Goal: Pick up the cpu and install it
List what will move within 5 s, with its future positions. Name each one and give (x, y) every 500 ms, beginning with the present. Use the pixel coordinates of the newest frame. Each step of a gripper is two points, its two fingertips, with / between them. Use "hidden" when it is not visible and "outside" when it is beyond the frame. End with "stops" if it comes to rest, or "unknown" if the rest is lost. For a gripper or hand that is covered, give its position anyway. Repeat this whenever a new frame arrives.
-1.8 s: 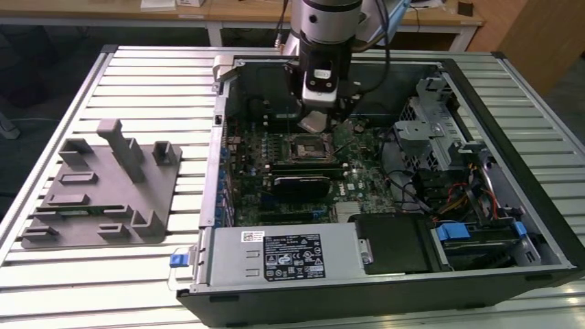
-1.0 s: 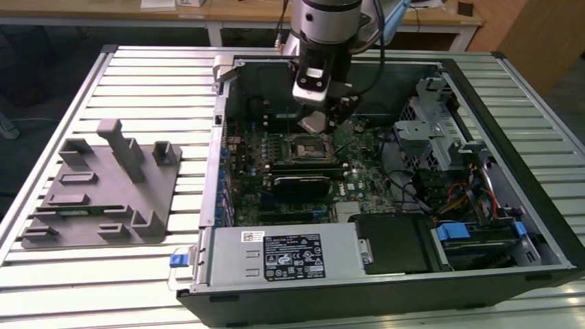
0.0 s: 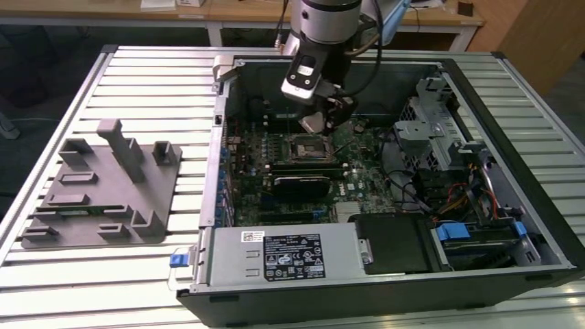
gripper: (326, 133)/(312, 117) (325, 133)/(313, 117) (324, 134)/(314, 118) (324, 135)/(315, 118) (323, 136)/(316, 118) (322, 136)/(316, 118) (322, 137)/(316, 119) (322, 138)/(317, 120) (321, 140)/(316, 122) stops

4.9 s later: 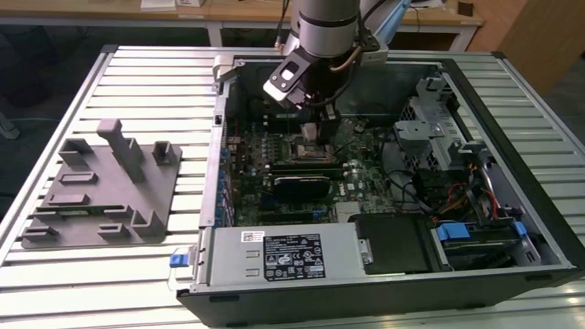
gripper: (321, 143)/(316, 126) (320, 145)/(316, 127) (320, 147)/(315, 129) (320, 148)/(315, 130) (320, 149)/(315, 132) (320, 149)/(315, 132) (319, 150)/(315, 133) (319, 152)/(315, 135) stops

